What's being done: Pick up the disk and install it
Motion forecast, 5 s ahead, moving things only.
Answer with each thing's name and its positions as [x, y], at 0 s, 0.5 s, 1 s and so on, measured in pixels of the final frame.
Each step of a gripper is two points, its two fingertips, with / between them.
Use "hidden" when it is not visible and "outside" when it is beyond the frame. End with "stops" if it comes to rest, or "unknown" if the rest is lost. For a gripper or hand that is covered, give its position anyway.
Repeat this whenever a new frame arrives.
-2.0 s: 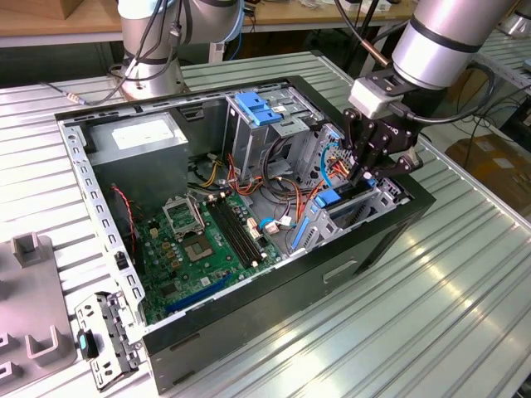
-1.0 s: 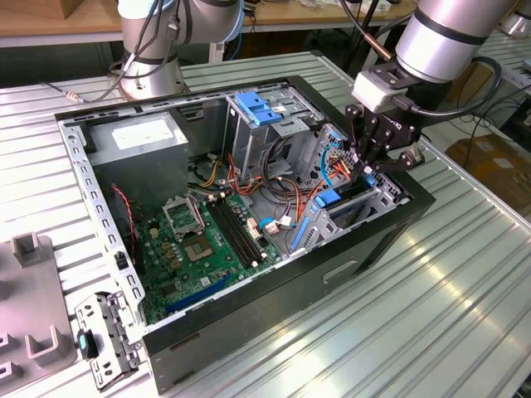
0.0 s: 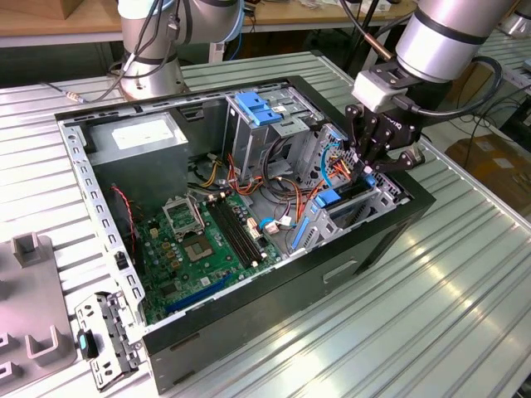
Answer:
gripper: [358, 175]/[358, 175] [358, 175]/[358, 175] [355, 176]/[356, 176] [352, 176]/[352, 176] [359, 162]/[359, 162] [358, 156]/[358, 156] [352, 149]/[352, 149] [350, 142]/[350, 143] [347, 137]/[347, 138] [346, 138]/[347, 138] [340, 135]/[347, 141]

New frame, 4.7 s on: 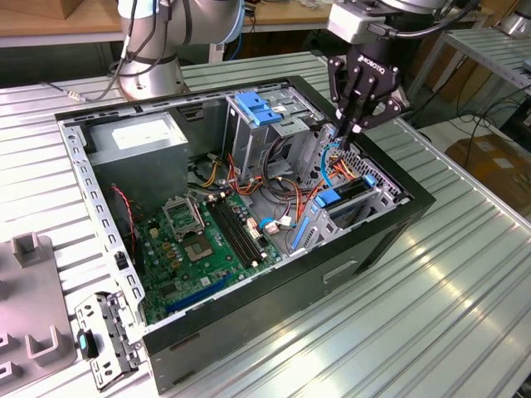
gripper: [342, 135]/[348, 140] [340, 139]/[346, 145] [343, 145]/[346, 147] [347, 151]/[351, 153] [349, 155]/[352, 157] [351, 156]/[351, 156] [346, 155]/[356, 161] [349, 158]/[352, 160] [351, 163]/[354, 165] [351, 168]/[354, 170] [351, 173]/[354, 175]

